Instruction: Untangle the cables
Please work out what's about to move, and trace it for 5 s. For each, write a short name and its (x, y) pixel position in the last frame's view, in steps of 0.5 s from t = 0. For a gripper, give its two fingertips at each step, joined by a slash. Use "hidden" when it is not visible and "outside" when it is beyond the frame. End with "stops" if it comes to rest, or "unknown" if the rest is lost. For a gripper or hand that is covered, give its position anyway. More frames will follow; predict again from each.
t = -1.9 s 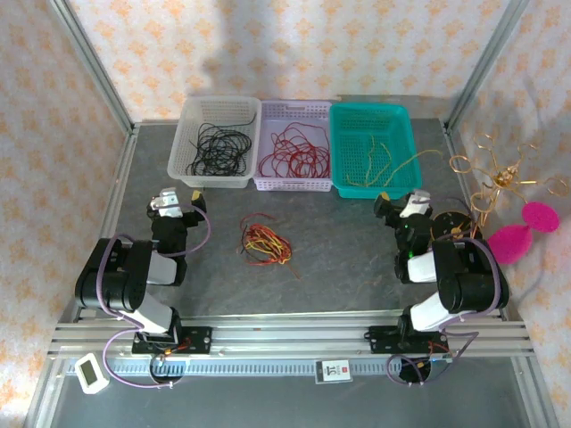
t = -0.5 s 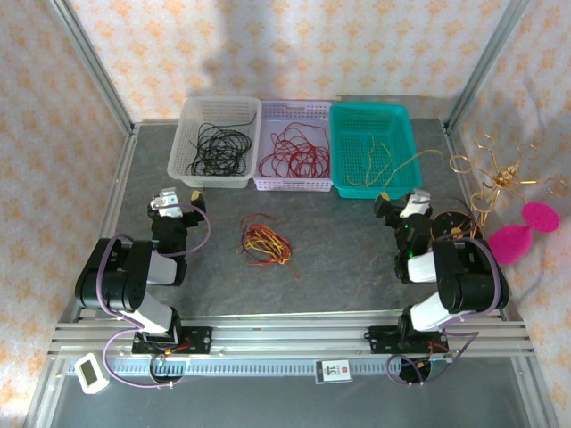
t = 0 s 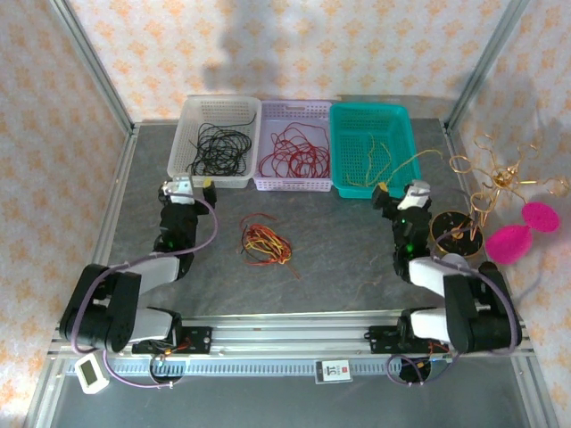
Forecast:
red cable: (264, 236) (264, 236) (264, 236) (264, 236) (264, 236) (264, 236) (264, 235) (262, 233) (262, 226) (263, 213) (264, 199)
red cable: (269, 250) (269, 250) (269, 250) (269, 250) (269, 250) (269, 250) (269, 250) (268, 247) (269, 243) (278, 239) (285, 236)
yellow cable: (268, 245) (268, 245) (268, 245) (268, 245) (268, 245) (268, 245) (268, 245) (266, 240) (266, 233) (270, 226) (274, 221)
black cable: (262, 243) (262, 243) (262, 243) (262, 243) (262, 243) (262, 243) (262, 243) (262, 241) (264, 237) (269, 233) (273, 230)
robot's left gripper: (174, 181)/(205, 179) (215, 194)/(239, 196) (227, 223)/(245, 224) (225, 242)/(239, 241) (225, 250)/(238, 250) (228, 247)/(241, 247) (236, 240)/(236, 240) (241, 222)/(242, 222) (259, 186)/(259, 186) (271, 178)/(272, 178) (266, 139)/(266, 139)
robot's right gripper: (384, 184)/(414, 191) (364, 185)/(384, 190) (299, 230)/(312, 227) (290, 234)/(301, 231) (290, 236)/(300, 233) (289, 237)/(299, 234) (289, 237)/(298, 234) (278, 222)/(288, 216) (266, 214)/(275, 199) (261, 189)/(271, 180) (275, 206)/(286, 201)

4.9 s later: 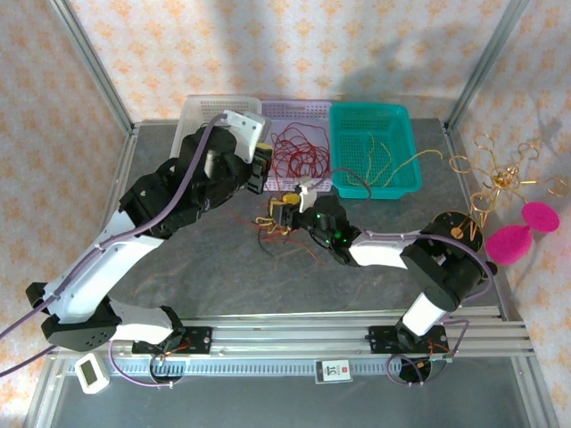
red cable: (263, 203) (265, 179) (257, 150) (250, 126) (256, 129) (250, 139) (244, 148) (259, 150) (262, 150) (264, 149) (268, 147)
robot's left gripper: (267, 147)/(268, 148) (255, 106)/(256, 106) (198, 46)/(199, 46) outside outside (215, 5)/(216, 5) (222, 10)/(223, 10) (230, 16)/(231, 16) (232, 16)/(233, 17) (235, 17)/(236, 18) (240, 29)/(247, 31)
robot's right gripper: (273, 203)/(284, 198) (276, 211)/(289, 207) (278, 212)/(294, 209) (284, 212)/(303, 210) (286, 198)/(310, 183) (261, 170)/(275, 146) (257, 173)/(263, 152) (276, 157)/(283, 142) (288, 166)/(293, 141) (257, 169)/(258, 146) (248, 154)/(248, 153)

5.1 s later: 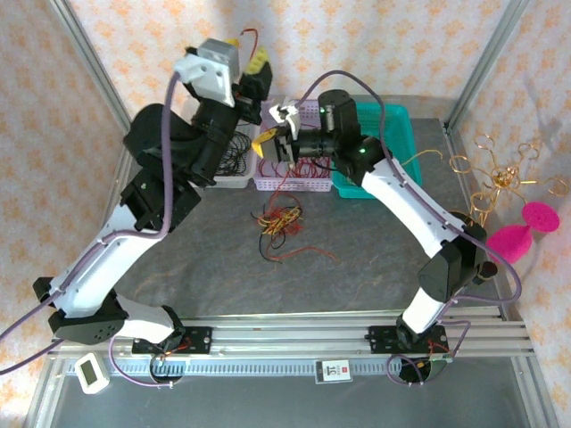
red cable: (269, 144) (299, 94) (303, 116) (297, 144) (296, 146) stops
robot's left gripper: (235, 40)/(260, 48) (205, 111)/(241, 117) (214, 167)/(243, 170) (228, 173)/(256, 177) (231, 176)/(258, 181) (232, 177)/(259, 182) (236, 192)/(261, 195) (233, 216)/(253, 217) (237, 224)/(256, 226) (238, 225)/(257, 227) (253, 200)/(272, 208)
robot's right gripper: (254, 146)/(254, 145) (287, 59)/(288, 58) (288, 105)/(289, 104) (283, 135)/(283, 135) (274, 155)/(275, 155) (265, 157)/(268, 157) (274, 147)/(285, 147) (292, 189)/(304, 185) (281, 217)/(290, 209) (287, 216)/(287, 216) (290, 198)/(290, 198)

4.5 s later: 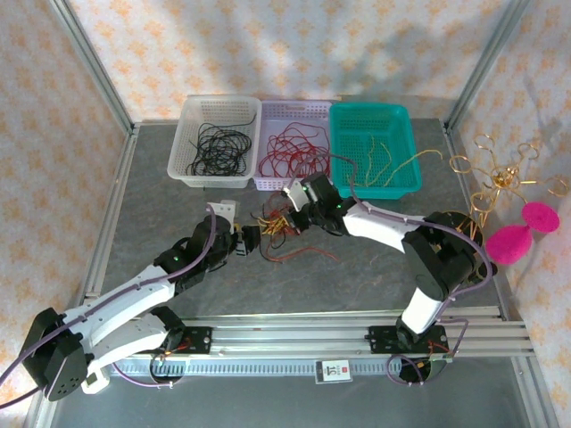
red cable: (291, 236) (295, 235) (298, 234) (299, 234) (299, 235) (295, 227) (288, 215) (282, 200) (276, 173) (259, 148) (246, 131)
yellow cable: (278, 223) (285, 227) (292, 230) stops
black cable: (276, 233) (278, 236) (281, 240) stops
robot's left gripper: (238, 226)/(257, 227) (254, 200)/(273, 208) (266, 197)/(285, 215) (271, 185)/(289, 202) (279, 180)/(293, 197) (277, 183)/(277, 184) (270, 176)/(270, 177) (267, 156)/(267, 157) (251, 121)/(252, 121) (222, 78)/(223, 78) (210, 34)/(211, 35)
robot's right gripper: (287, 216)/(287, 216) (290, 198)/(290, 198) (292, 194)/(292, 194) (290, 199)/(290, 199) (290, 202)/(290, 201) (291, 196)/(292, 193) (286, 180)/(296, 173) (291, 188)/(301, 186) (294, 203)/(304, 201) (310, 216)/(321, 215) (313, 212)/(325, 211)

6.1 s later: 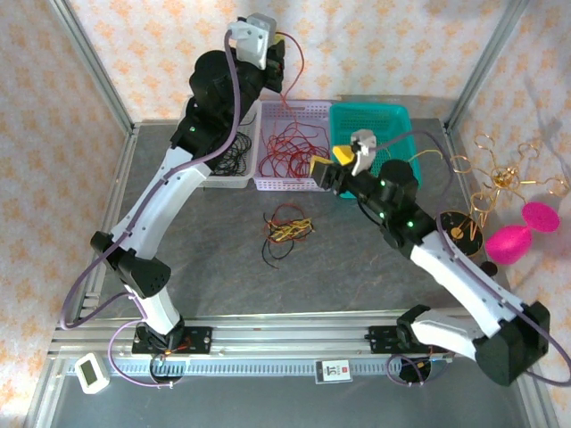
red cable: (293, 105) (294, 109) (280, 84) (304, 114) (309, 108) (291, 91) (287, 93) (286, 88) (274, 83) (280, 96) (284, 118)
robot's left gripper: (276, 33)/(277, 33) (271, 30)/(272, 31) (267, 3)/(268, 3) (294, 51)/(295, 51) (293, 51)/(294, 52) outside (269, 14)/(269, 14) (260, 4)/(261, 4) outside (254, 14)/(254, 14) (263, 32)/(264, 32)
robot's right gripper: (314, 158)/(334, 150) (308, 139)/(327, 133) (329, 173)/(348, 169) (331, 182)/(350, 179) (328, 186)/(347, 184) (327, 185)/(346, 183) (326, 185)/(345, 182) (324, 186)/(342, 184) (321, 186)/(339, 184) (317, 187)/(333, 185) (317, 187)/(331, 186)

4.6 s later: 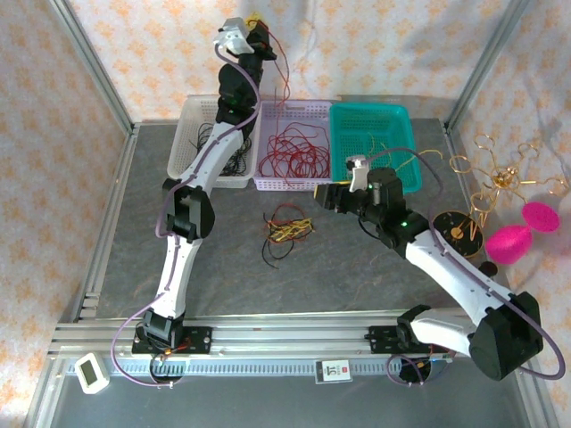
red cable: (281, 98) (284, 121) (289, 128) (295, 135) (298, 139) (298, 139) (297, 137) stops
robot's left gripper: (253, 14)/(254, 14) (268, 39)/(268, 39) (287, 91)/(292, 90) (263, 125)/(284, 117) (242, 147)/(260, 140) (217, 194)/(235, 188) (210, 201)/(228, 196) (208, 203)/(226, 198) (210, 205)/(228, 200) (208, 206)/(226, 201) (218, 216)/(232, 214)
robot's right gripper: (317, 187)/(333, 185) (317, 188)/(331, 187) (317, 188)/(329, 188) (317, 190)/(328, 191) (300, 192)/(312, 193) (270, 198)/(283, 199) (268, 179)/(268, 179) (276, 159)/(276, 159) (269, 166)/(277, 164) (268, 150)/(281, 149) (296, 191)/(308, 190)

